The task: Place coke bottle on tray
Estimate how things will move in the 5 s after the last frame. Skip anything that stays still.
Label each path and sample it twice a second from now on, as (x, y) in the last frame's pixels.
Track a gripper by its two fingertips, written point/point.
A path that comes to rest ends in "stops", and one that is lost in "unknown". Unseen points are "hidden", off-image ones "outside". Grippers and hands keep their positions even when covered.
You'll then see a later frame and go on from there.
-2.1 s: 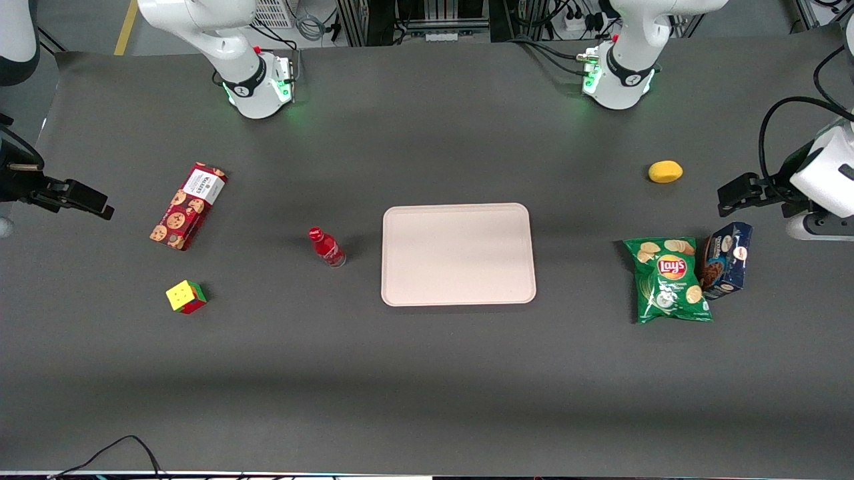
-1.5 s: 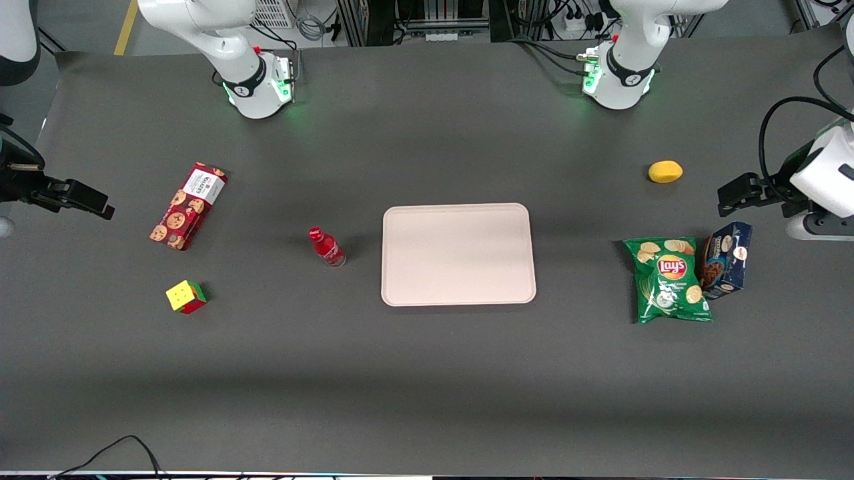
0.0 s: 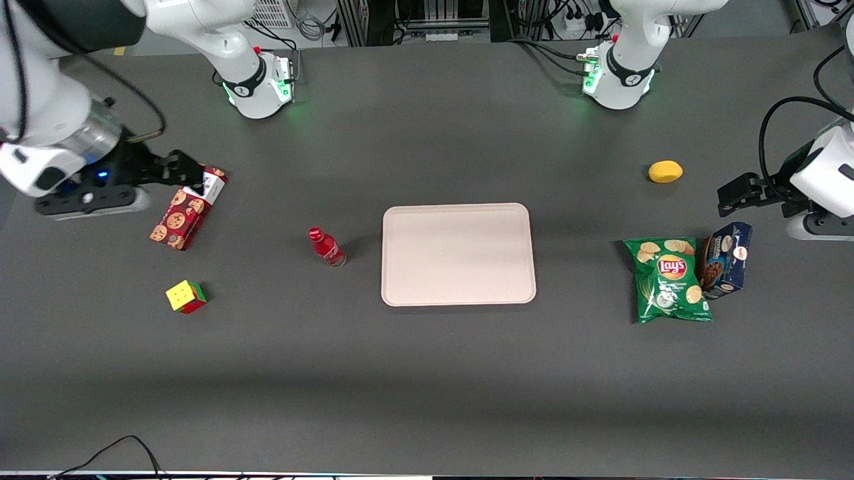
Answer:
red coke bottle: (327, 247) (327, 247) (327, 247) (327, 247) (327, 247) (327, 247) (328, 247) (329, 247) (331, 248) (325, 248) (307, 235)
gripper: (150, 199)/(202, 192) (221, 181)/(270, 166) (251, 221)/(296, 208) (276, 231)/(316, 220) (292, 238)/(330, 228) (296, 241)/(334, 231) (299, 238)/(336, 229) (304, 237)/(338, 228) (315, 236)/(329, 232) (314, 239)/(327, 236) (277, 206)/(293, 201)

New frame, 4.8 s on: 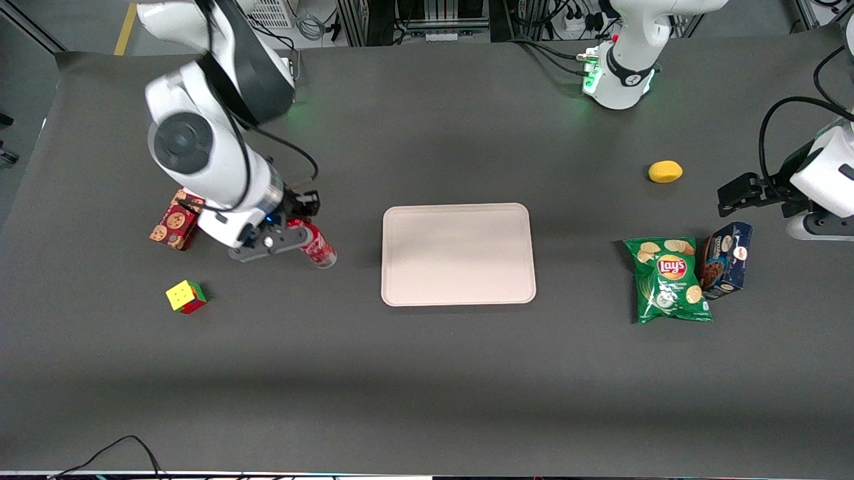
red coke bottle: (312, 243) (302, 222) (368, 217) (390, 248) (398, 248) stops
gripper: (291, 222)/(306, 218) (276, 200)/(293, 196) (358, 190)/(374, 187) (380, 231)/(394, 229) (390, 234)/(404, 232) (394, 237)/(407, 235) (385, 237)/(415, 234) (381, 238)/(419, 234) (344, 222)/(390, 216) (187, 195)/(242, 189) (151, 224)/(200, 227)

